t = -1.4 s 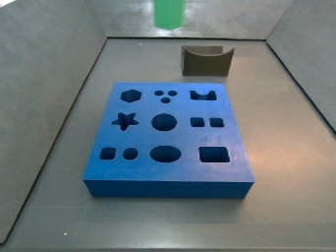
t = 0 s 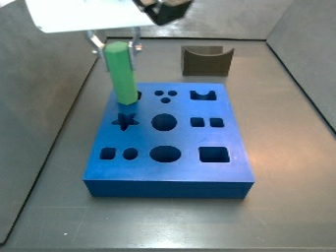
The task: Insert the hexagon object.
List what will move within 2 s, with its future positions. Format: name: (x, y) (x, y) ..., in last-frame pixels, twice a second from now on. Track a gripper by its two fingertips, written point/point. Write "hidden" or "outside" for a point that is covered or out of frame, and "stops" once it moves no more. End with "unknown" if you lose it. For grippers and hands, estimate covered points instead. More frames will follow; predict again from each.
green hexagonal peg: (122, 74) (125, 72) (128, 72) (120, 80) (120, 90)
blue shape-sorting board: (169, 138) (169, 138) (169, 138) (163, 136) (162, 137)
robot gripper: (108, 71)/(133, 69) (112, 69)/(136, 68) (114, 69)/(139, 67) (107, 78)/(131, 77) (108, 88)/(131, 86)

